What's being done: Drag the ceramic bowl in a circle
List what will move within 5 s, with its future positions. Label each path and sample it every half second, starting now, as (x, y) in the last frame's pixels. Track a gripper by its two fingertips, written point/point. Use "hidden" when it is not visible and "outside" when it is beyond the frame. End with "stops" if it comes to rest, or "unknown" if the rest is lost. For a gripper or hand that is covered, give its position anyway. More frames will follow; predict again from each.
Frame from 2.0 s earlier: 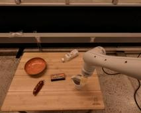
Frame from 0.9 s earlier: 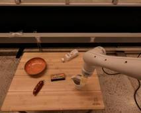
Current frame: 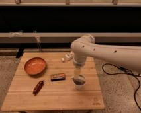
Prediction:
orange ceramic bowl: (35, 66) (35, 66) (35, 66) (35, 66) (35, 66) (35, 66) (35, 66) (38, 66) (42, 64) (49, 64) (53, 69)
robot's right gripper: (75, 78)/(76, 63) (65, 76)/(63, 61) (55, 76)/(51, 63) (50, 76)/(43, 65) (47, 77)/(40, 66) (43, 78)/(36, 69) (42, 77)/(37, 71) (42, 74)/(41, 73) (45, 70)/(45, 70) (52, 70)/(52, 70) (58, 75)/(57, 75)

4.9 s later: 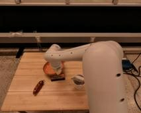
orange ceramic bowl: (54, 67) (51, 77) (39, 82) (31, 80) (29, 79) (27, 72) (27, 70) (27, 69) (35, 63) (37, 61) (38, 61)
dark red pocket knife: (38, 88) (38, 88) (30, 93) (28, 95) stops
robot's right gripper: (57, 74)/(57, 73) (56, 83)/(55, 82) (45, 90)/(45, 89) (37, 87)/(36, 86) (35, 85)/(35, 85) (32, 77)/(31, 77) (30, 73)/(30, 72) (30, 73)/(29, 72) (37, 67)/(37, 66) (40, 65)/(40, 64) (40, 65)/(40, 64)

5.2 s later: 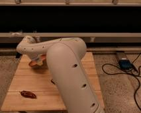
orange ceramic bowl: (38, 61) (38, 61) (39, 61) (40, 61) (45, 61) (45, 64) (38, 70) (32, 71) (36, 70) (40, 68) (42, 68)
robot's right gripper: (40, 65)/(40, 64) (41, 65)/(40, 64) (41, 65)/(41, 64) (41, 65)/(41, 64) (48, 66)/(47, 65) (47, 70)/(47, 69) (41, 77)/(40, 76) (34, 76)/(33, 75) (36, 70)/(36, 69) (45, 69)/(44, 68) (46, 76)/(44, 73)

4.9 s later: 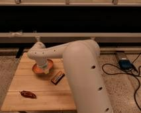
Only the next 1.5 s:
orange ceramic bowl: (43, 67) (38, 71) (35, 73) (35, 75)
robot's right gripper: (47, 74)/(45, 72) (43, 83)/(36, 73) (42, 83)/(35, 72) (45, 81)/(38, 70)

